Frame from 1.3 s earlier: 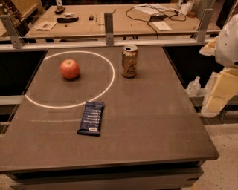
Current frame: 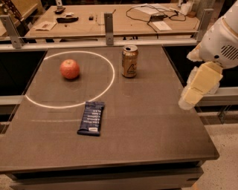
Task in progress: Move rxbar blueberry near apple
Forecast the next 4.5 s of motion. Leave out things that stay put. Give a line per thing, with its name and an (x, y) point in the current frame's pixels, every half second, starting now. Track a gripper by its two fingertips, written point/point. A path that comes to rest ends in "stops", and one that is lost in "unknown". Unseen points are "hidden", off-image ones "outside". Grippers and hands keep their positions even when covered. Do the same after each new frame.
white robot gripper with yellow fingers: (183, 106)/(188, 57) (163, 109)/(181, 60) (146, 109)/(171, 62) (132, 109)/(162, 64) (123, 110)/(157, 68) (113, 112)/(152, 72) (88, 117)/(138, 81) (64, 128)/(123, 92) (48, 137)/(108, 104) (48, 144)/(100, 111)

